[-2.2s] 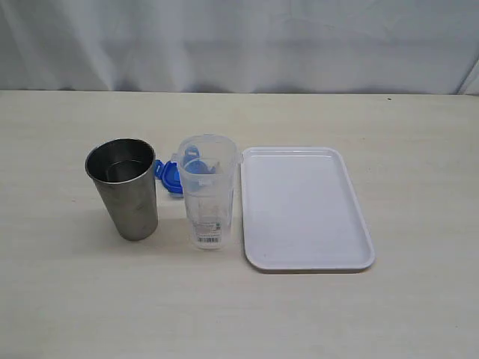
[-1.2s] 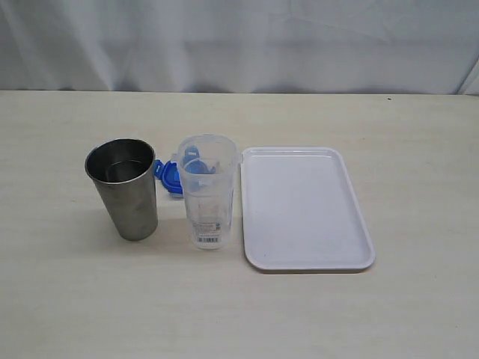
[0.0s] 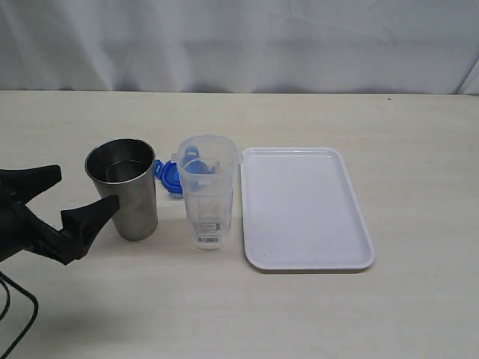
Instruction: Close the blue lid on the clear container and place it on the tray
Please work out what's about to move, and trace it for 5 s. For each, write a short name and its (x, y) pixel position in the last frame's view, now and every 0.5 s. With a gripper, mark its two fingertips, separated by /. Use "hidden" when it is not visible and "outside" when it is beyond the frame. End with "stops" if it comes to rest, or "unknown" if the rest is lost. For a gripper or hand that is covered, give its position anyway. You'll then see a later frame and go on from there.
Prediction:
stainless steel cup: (126, 188) (126, 188) (126, 188) (126, 188) (126, 188) (126, 188) (125, 187) (123, 184) (124, 141) (126, 89) (139, 93)
robot's left gripper: (62, 171)/(117, 201) (89, 181)/(136, 214) (109, 175)/(150, 208) (119, 158)/(159, 194) (114, 151)/(158, 184) (115, 151)/(159, 184) (122, 156)/(156, 182) (122, 156)/(156, 181) (116, 116)/(152, 143) (127, 55)/(163, 79) (164, 63)/(197, 100)

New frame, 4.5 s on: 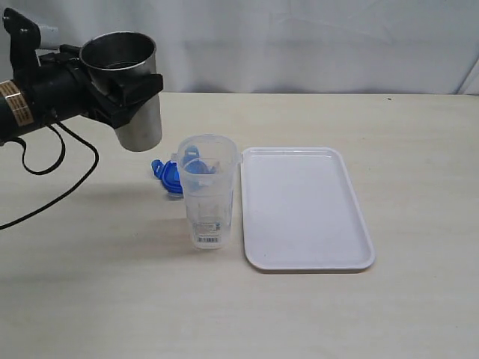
stainless steel cup: (126, 89) (139, 93) (152, 97) (163, 99) (163, 94) (162, 88) (162, 86) (165, 91) (167, 94) stops
robot's left gripper: (127, 55)/(163, 79) (164, 63)/(197, 100) (171, 70)/(199, 116) (168, 70)/(194, 119) (168, 68)/(192, 119) (168, 54)/(194, 107) (168, 53)/(194, 107) (175, 64)/(195, 121) (177, 64)/(195, 123) stops

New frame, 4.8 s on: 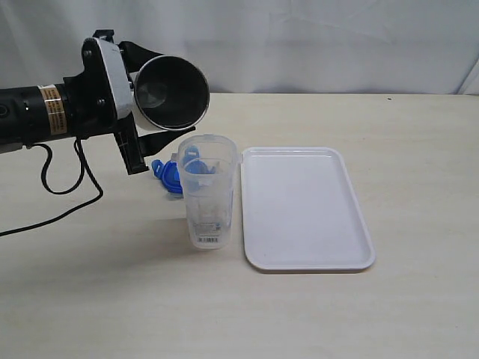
stainless steel cup: (169, 94) (170, 93) (171, 93) (171, 93) (171, 93) (171, 93) (171, 93) (162, 90) (138, 81) (122, 62) (87, 73)
robot's left gripper: (179, 63)/(193, 123) (178, 61)/(193, 122) (179, 60)/(191, 122) (179, 60)/(191, 122) (179, 59)/(191, 121) (179, 59)/(191, 121) (179, 60)/(191, 121) (174, 60)/(194, 117) (130, 54)/(171, 81) (121, 33)/(161, 45) (76, 49)/(115, 57)

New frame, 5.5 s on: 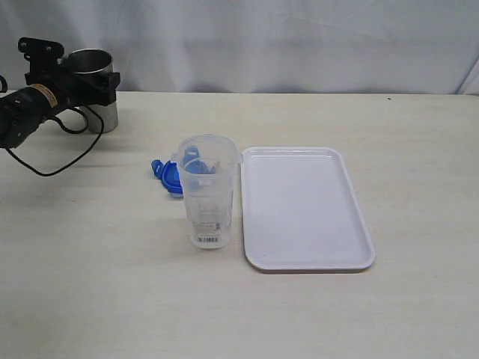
robot's left gripper: (82, 65)/(119, 74) (80, 66)/(117, 74) (79, 68)/(116, 75) (71, 73)/(118, 81) (76, 91)/(122, 102) (67, 95)/(115, 105) (51, 118)/(103, 124) (11, 87)/(74, 93) outside/(9, 2) outside (79, 133)/(103, 132)

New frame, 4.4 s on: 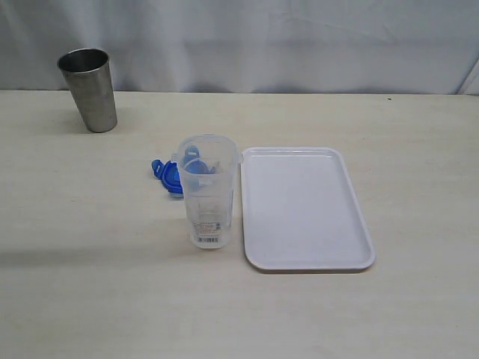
blue lid: (183, 174) (183, 174) (183, 174) (183, 174) (183, 174) (183, 174) (183, 174) (183, 174) (182, 171) (157, 153) (156, 124)
robot's left gripper: outside (61, 114)/(87, 114) (128, 167)/(148, 167) (142, 163)/(166, 163) (146, 170)/(169, 170) (148, 168)/(165, 167) (151, 169)/(168, 168) (156, 167)/(172, 165) (163, 166)/(165, 166) (146, 158)/(147, 158) (120, 64)/(121, 65)

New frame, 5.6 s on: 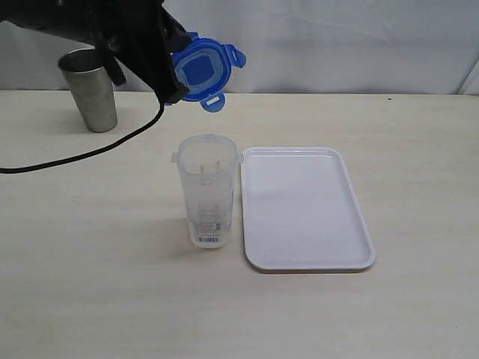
blue lid: (203, 70) (212, 74) (212, 82) (211, 89) (211, 90) (211, 85) hidden hidden hidden hidden (215, 116)
robot's left gripper: (187, 39)/(188, 40) (200, 52)/(201, 55) (189, 77)/(189, 79) (204, 79)/(204, 82) (187, 49)/(188, 51) (198, 86)/(199, 88) (199, 95)/(199, 97) (200, 102)/(200, 104) (196, 98)/(197, 100) (200, 95)/(200, 97) (206, 96)/(207, 98)

